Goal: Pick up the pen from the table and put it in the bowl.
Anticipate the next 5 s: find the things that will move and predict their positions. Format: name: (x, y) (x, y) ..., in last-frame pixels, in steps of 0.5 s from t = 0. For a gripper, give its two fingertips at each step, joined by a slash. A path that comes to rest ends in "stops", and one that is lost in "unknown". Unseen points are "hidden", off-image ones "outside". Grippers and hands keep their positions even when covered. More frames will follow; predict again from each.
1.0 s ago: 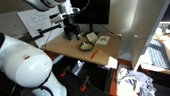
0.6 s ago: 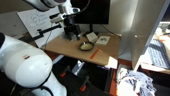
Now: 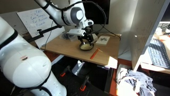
orange pen: (95, 54) (95, 54) (95, 54) (95, 54) (95, 54) (95, 54) (95, 54) (95, 54) (95, 52) (94, 45) (91, 43)
gripper: (91, 45)/(83, 43) (94, 49)/(87, 47) (96, 52)/(90, 50) (96, 55)/(92, 53) (95, 54)/(94, 54) (96, 54)/(94, 54) (97, 55)/(92, 53) (96, 55)/(94, 54) (96, 54)/(95, 53) (96, 45)/(95, 45) (90, 40)/(89, 40)

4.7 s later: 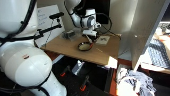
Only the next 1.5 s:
orange pen: (93, 42) (90, 43) (87, 43) (86, 43)
gripper: (94, 42)/(93, 42) (88, 40)/(88, 40) (87, 41)/(86, 41) (86, 44)/(85, 44)

